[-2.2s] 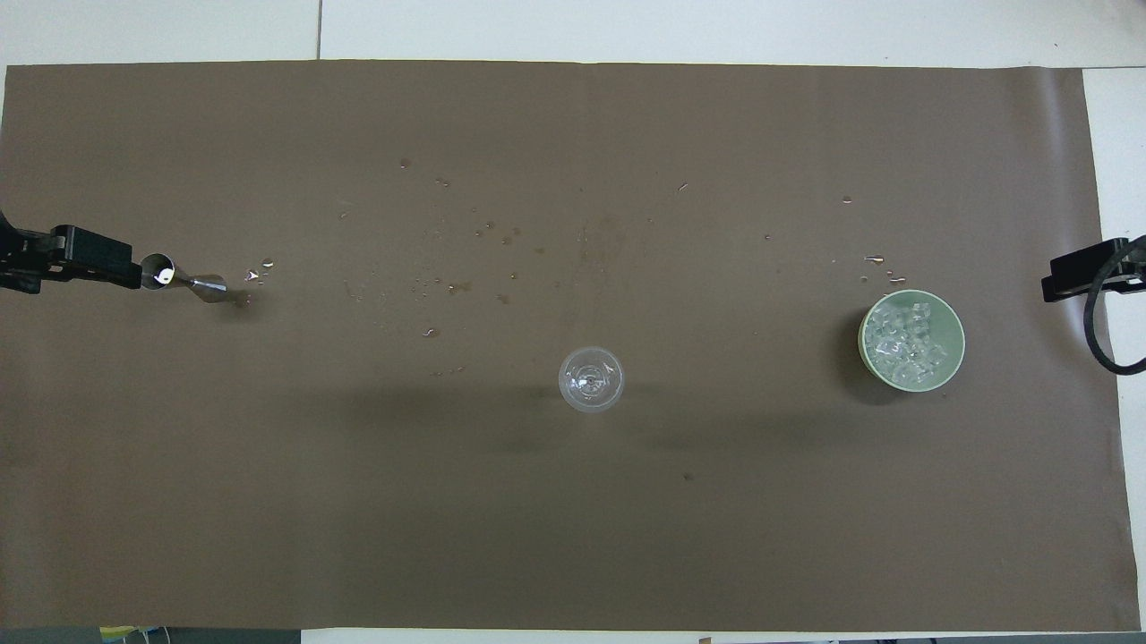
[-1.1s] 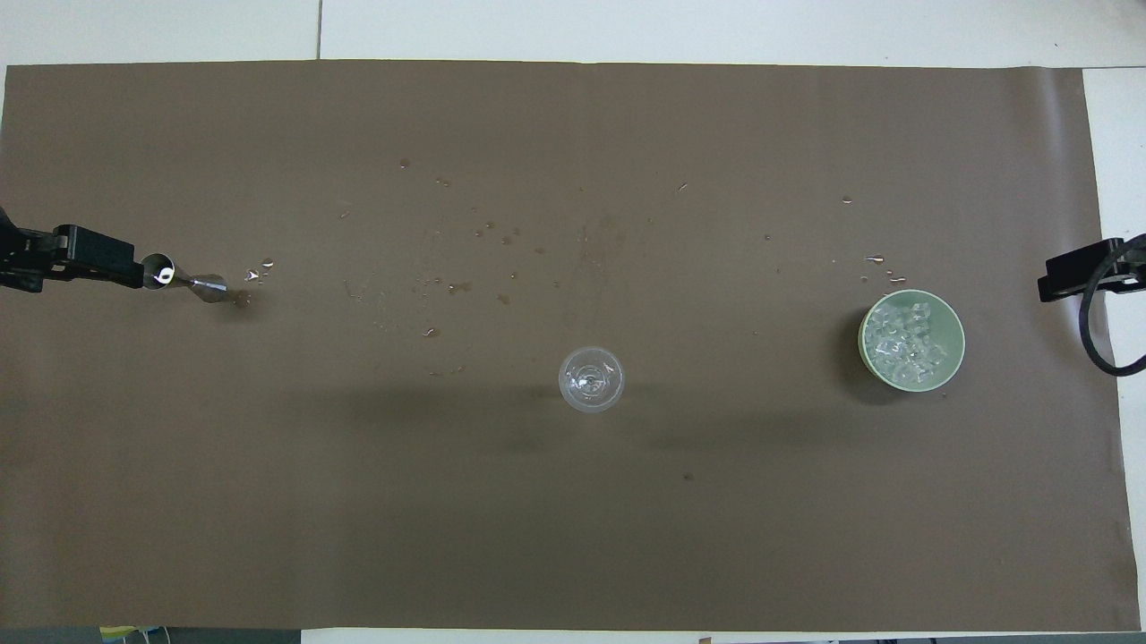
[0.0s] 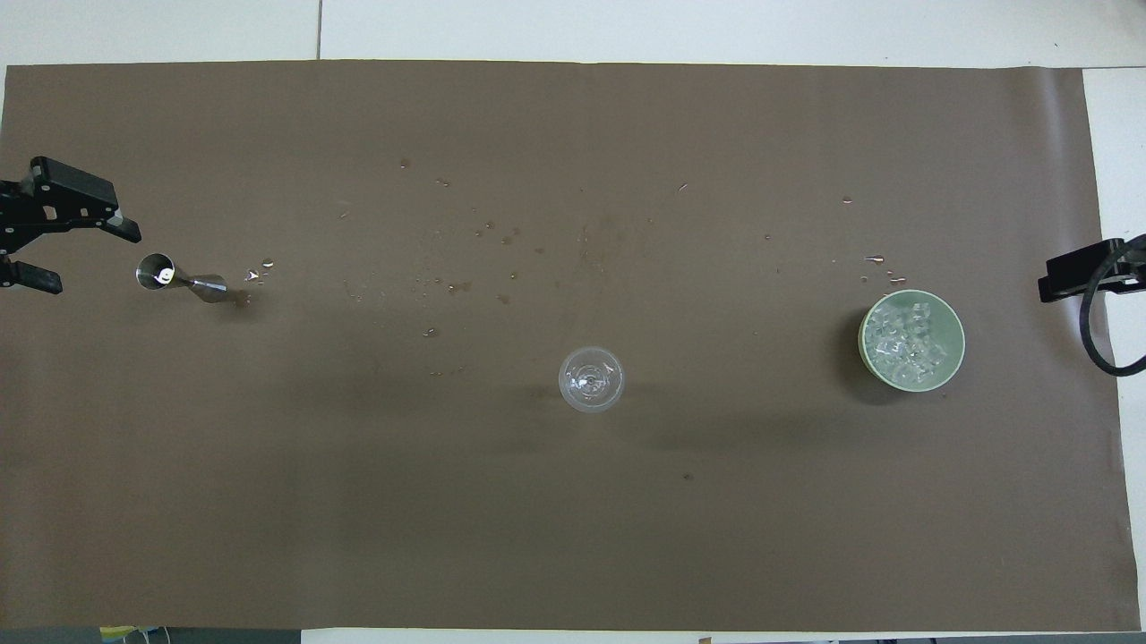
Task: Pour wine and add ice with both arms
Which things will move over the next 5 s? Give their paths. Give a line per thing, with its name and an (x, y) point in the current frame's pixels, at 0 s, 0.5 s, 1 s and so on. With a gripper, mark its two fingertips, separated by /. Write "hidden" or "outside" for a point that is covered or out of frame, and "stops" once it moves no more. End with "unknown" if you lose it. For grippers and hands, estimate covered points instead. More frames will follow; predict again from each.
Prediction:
robot's left gripper: (130, 234)/(56, 282) (113, 185)/(80, 261) (108, 211)/(93, 282) (117, 238)/(115, 297) (145, 250)/(150, 311) (173, 251)/(186, 309) (189, 251)/(202, 309) (189, 254)/(202, 308) (192, 262)/(201, 296) (193, 267)/(197, 281) (211, 275)/(213, 291)

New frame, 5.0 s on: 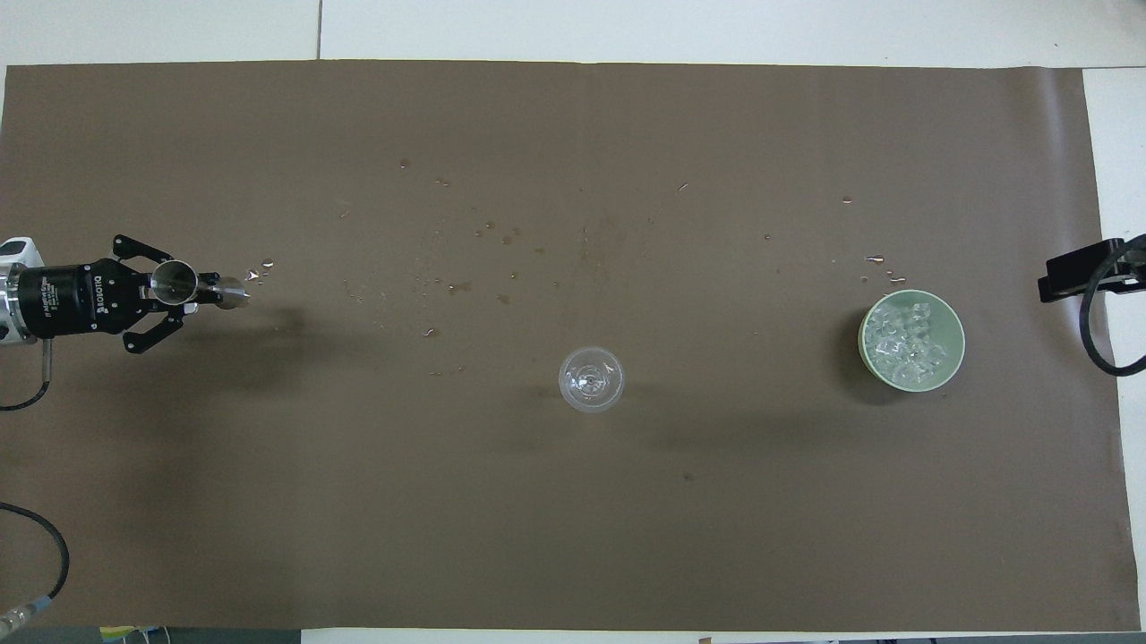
steel jigger: (197, 286) (286, 312) (398, 329) (484, 338) (528, 348) (550, 360) (559, 365) stops
robot's left gripper: (217, 278)/(219, 294) (301, 306)/(298, 324) (418, 328)/(414, 346) (481, 330)/(480, 348) (516, 348)/(515, 366) (531, 355)/(529, 373) (527, 347)/(525, 365) (528, 344)/(525, 362) (532, 352)/(527, 369) (537, 351)/(532, 368) (528, 348)/(523, 365)
robot's right gripper: outside/(1050, 289) outside/(1050, 289) outside/(1050, 289) outside/(1050, 289) outside/(1050, 289) outside/(1050, 289) outside/(1050, 294) (1118, 292)/(1021, 301) (1017, 299)/(947, 332) (984, 287)/(942, 327) (946, 299)/(918, 326)

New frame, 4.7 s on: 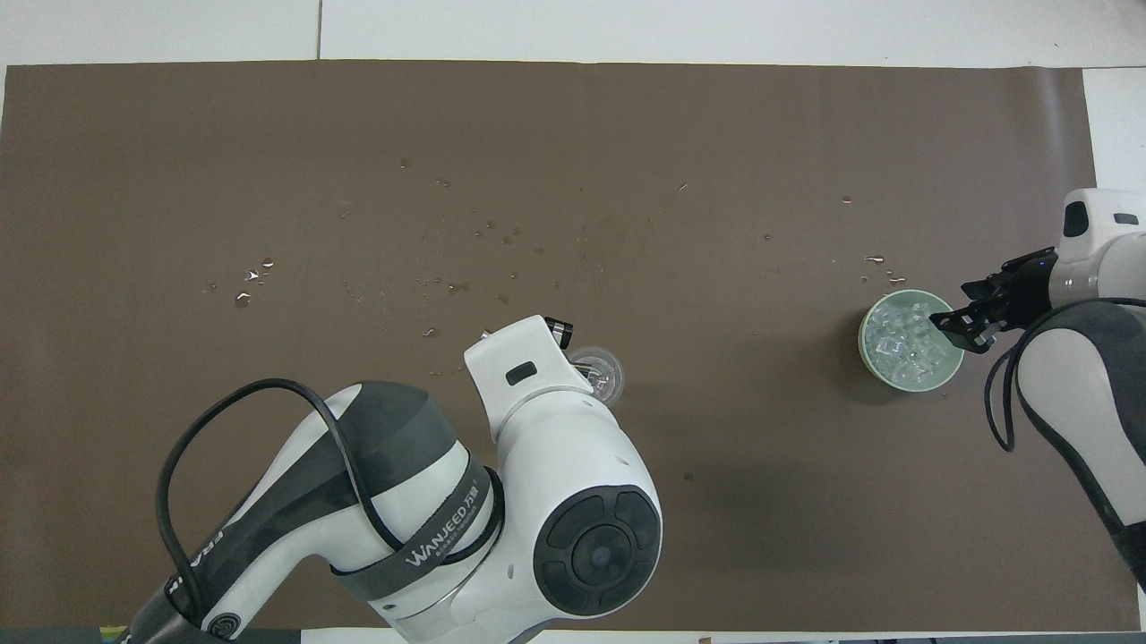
steel jigger: (573, 370) (563, 364) (496, 314) (375, 256) (289, 258) (228, 260) (195, 271) (184, 277) stops
robot's left gripper: (529, 350)/(523, 367) (525, 346)/(521, 364) (471, 304)/(470, 323) (363, 256)/(364, 274) (276, 254)/(279, 269) (246, 253)/(250, 266) (210, 266)/(214, 278) (199, 269)/(204, 281) (199, 271)/(205, 284) (190, 261)/(206, 297) (162, 261)/(174, 324)
robot's right gripper: (967, 291)/(938, 319) (931, 307)/(904, 333) (913, 325)/(886, 350) (909, 328)/(882, 353) (900, 328)/(874, 352) (908, 329)/(881, 353) (906, 327)/(880, 350) (905, 330)/(879, 352) (899, 336)/(881, 352) stops

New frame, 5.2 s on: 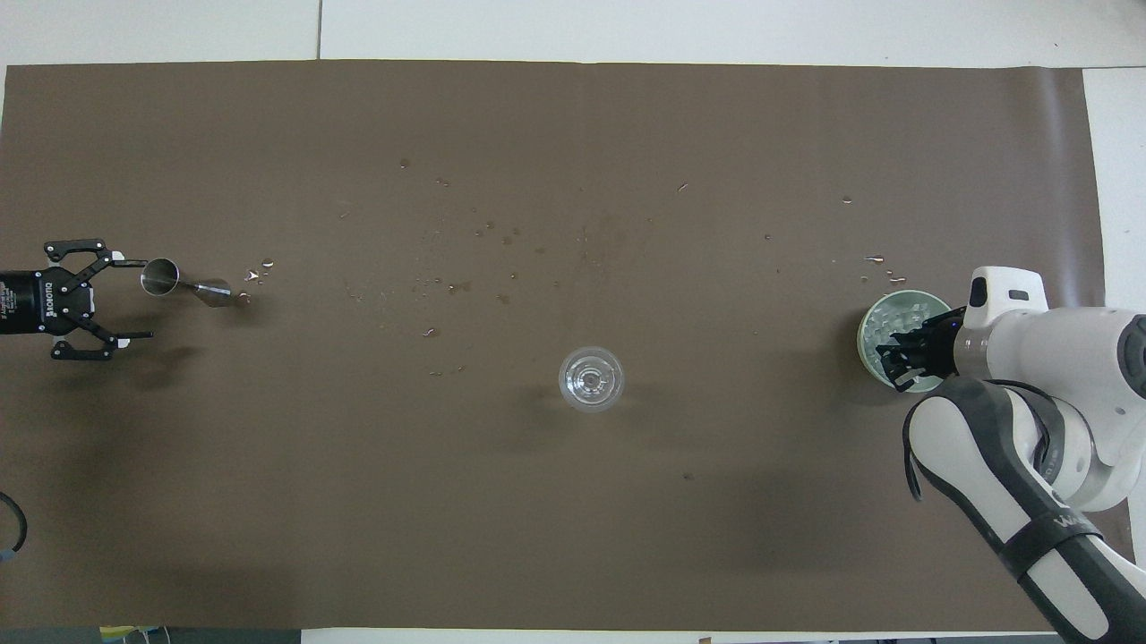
clear ice cube: (883, 354) (884, 341) (891, 316) hidden hidden hidden hidden hidden (591, 379) stops
robot's left gripper: (144, 265)/(149, 330) (108, 242)/(85, 309) (148, 217)/(86, 269) (111, 230)/(32, 259) (112, 253)/(21, 268) (96, 265)/outside (103, 290)/(7, 296) stops
robot's right gripper: (894, 339)/(883, 349) (897, 327)/(886, 337) (909, 305)/(895, 313) (737, 302)/(716, 306) (623, 333)/(603, 337) (604, 356)/(586, 359) (609, 359)/(584, 363) (627, 350)/(583, 356) (814, 305)/(731, 297) (998, 290)/(908, 276) outside/(1051, 270)

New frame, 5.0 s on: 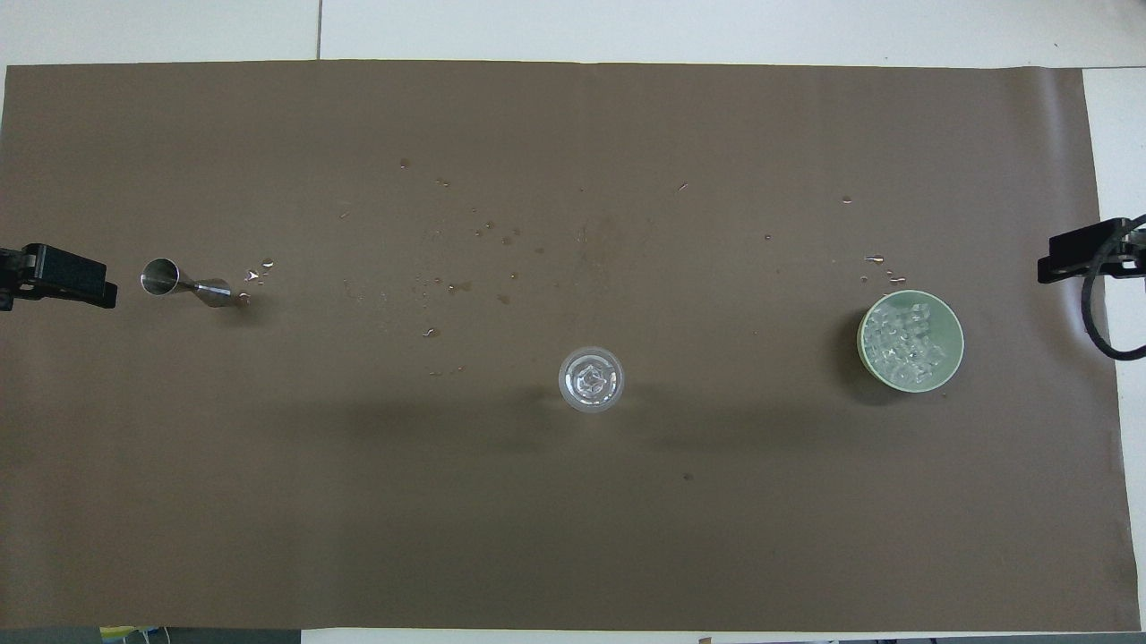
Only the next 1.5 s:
robot's right gripper: outside/(1048, 271) outside/(1072, 283) stops

